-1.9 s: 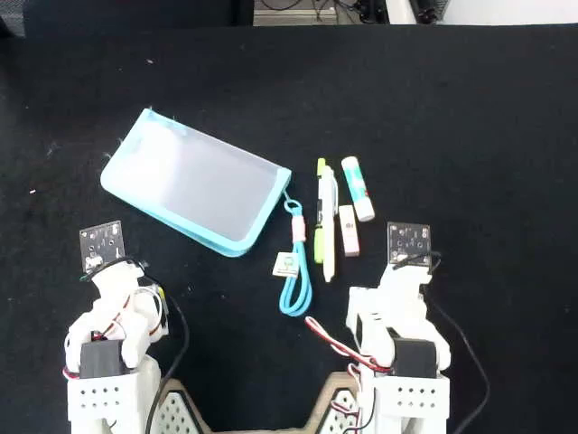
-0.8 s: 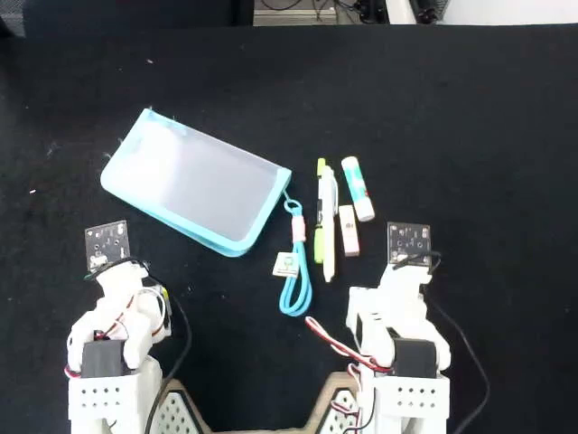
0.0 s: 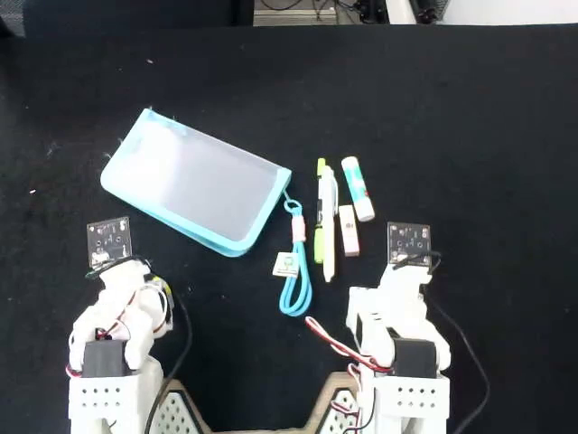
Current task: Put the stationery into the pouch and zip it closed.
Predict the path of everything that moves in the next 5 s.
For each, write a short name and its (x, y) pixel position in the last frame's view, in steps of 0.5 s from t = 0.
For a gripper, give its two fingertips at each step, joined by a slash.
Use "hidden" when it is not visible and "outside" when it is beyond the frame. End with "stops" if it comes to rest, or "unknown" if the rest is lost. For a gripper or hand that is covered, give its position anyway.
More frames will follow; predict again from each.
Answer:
left gripper: (154, 278)/(144, 278) (110, 228)/(101, 231) (114, 204)/(86, 212) (134, 215)/(99, 222) (159, 220)/(119, 222) (164, 229)/(123, 228) (169, 239)/(127, 234) (174, 242)/(125, 236) (179, 242)/(120, 235) (179, 238)/(110, 230) (178, 235)/(104, 226)

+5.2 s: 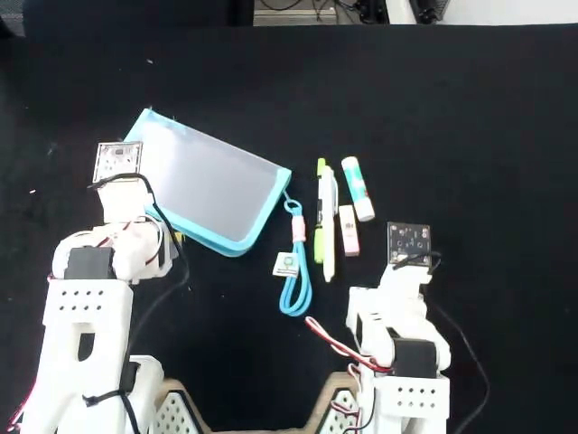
left gripper: (179, 235)/(104, 226) (210, 246)/(143, 226) (204, 248)/(135, 231) (202, 246)/(133, 231) (201, 246)/(131, 231) (210, 249)/(132, 234) (219, 253)/(134, 237) (219, 253)/(134, 237) (216, 252)/(132, 238) (211, 251)/(130, 240) (206, 249)/(127, 242)
right gripper: (381, 291)/(390, 291) (381, 291)/(390, 291) (381, 291)/(390, 291) (381, 291)/(390, 291) (381, 291)/(390, 291) (381, 291)/(390, 291) (365, 285)/(374, 284) (350, 250)/(360, 248) (335, 230)/(350, 225) (314, 228)/(336, 221) (294, 227)/(323, 217)

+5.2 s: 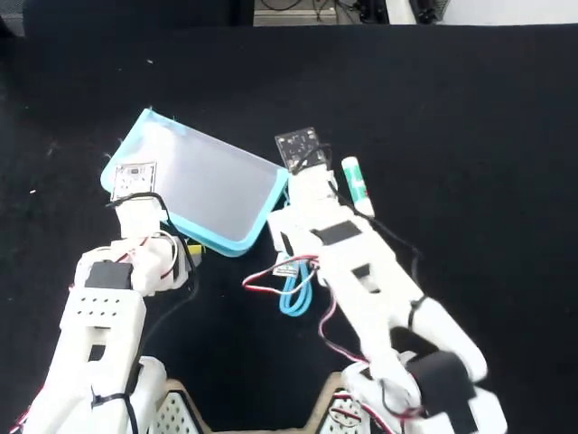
translucent blue zipper pouch: (196, 181) (196, 181) (196, 181) (197, 180) (201, 174) (206, 169) (224, 174) (251, 186) (227, 198) (207, 207) (208, 217)
left gripper: (204, 249)/(126, 242) (204, 249)/(126, 242) (204, 249)/(126, 242) (201, 246)/(124, 241) (187, 234)/(111, 234) (172, 222)/(97, 226) (151, 194)/(78, 203) (127, 157)/(54, 169) (166, 174)/(88, 181) (191, 212)/(108, 206) (196, 225)/(112, 216)
right gripper: (285, 226)/(318, 215) (288, 225)/(313, 217) (291, 225)/(308, 218) (291, 218)/(303, 213) (285, 188)/(296, 182) (278, 157)/(289, 150) (271, 133)/(282, 125) (264, 114)/(274, 105) (219, 131)/(230, 116) (205, 145)/(217, 130) (204, 159)/(215, 144)

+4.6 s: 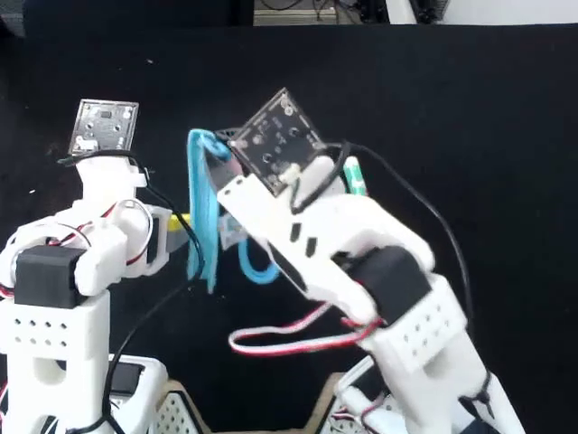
translucent blue zipper pouch: (204, 209) (210, 219) (215, 229) (219, 239) (206, 249) stops
left gripper: (195, 220)/(110, 212) (196, 226)/(112, 217) (198, 233)/(114, 223) (191, 233)/(108, 226) (149, 214)/(77, 213) (144, 189)/(69, 185) (162, 178)/(89, 165) (173, 205)/(102, 184) (163, 205)/(113, 188) (149, 196)/(124, 188) (142, 192)/(133, 188)
right gripper: (204, 147)/(216, 132) (203, 162)/(215, 148) (203, 176)/(214, 163) (201, 190)/(212, 177) (183, 215)/(194, 201) (183, 215)/(194, 201) (185, 217)/(196, 201) (185, 217)/(196, 201) (191, 221)/(201, 203) (199, 225)/(208, 206) (213, 222)/(221, 202)

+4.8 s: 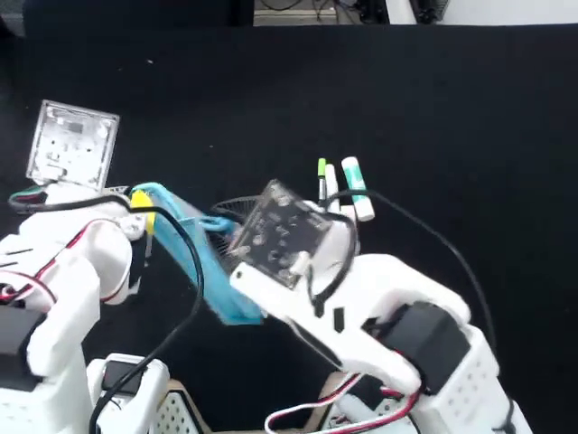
translucent blue zipper pouch: (201, 253) (211, 248) (219, 244) (217, 244) (203, 227) (187, 204) (203, 242) (202, 245) (201, 233) (205, 225) (208, 223)
left gripper: (140, 191)/(131, 187) (144, 194)/(135, 190) (148, 199)/(139, 195) (147, 208)/(138, 204) (130, 199)/(120, 195) (120, 193)/(109, 190) (148, 237)/(139, 232) (151, 241)/(143, 233) (152, 231)/(144, 224) (159, 225)/(152, 218) (162, 225)/(154, 218)
right gripper: (204, 228)/(212, 208) (225, 213)/(234, 192) (242, 201)/(252, 180) (238, 199)/(248, 177) (229, 181)/(240, 157) (234, 180)/(245, 157) (255, 228)/(265, 206) (254, 233)/(264, 211) (266, 223)/(277, 199) (285, 224)/(297, 201) (297, 226)/(308, 204)

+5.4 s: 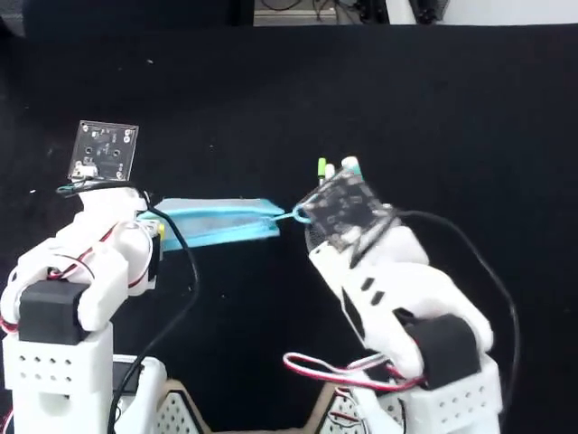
teal and white glue stick: (358, 189) hidden hidden (358, 189) (357, 188) (365, 185) (380, 182) (390, 229) (392, 270) (396, 270) (402, 259)
left gripper: (163, 226)/(156, 219) (154, 228)/(147, 221) stops
right gripper: (304, 226)/(316, 204) (325, 228)/(341, 211) (339, 224)/(372, 203) (353, 186)/(388, 178) (347, 177)/(370, 173) (355, 173)/(373, 171) (370, 168)/(388, 167) (377, 213)/(395, 208) (377, 253)/(395, 246) (382, 255)/(400, 248) (388, 244)/(406, 238)

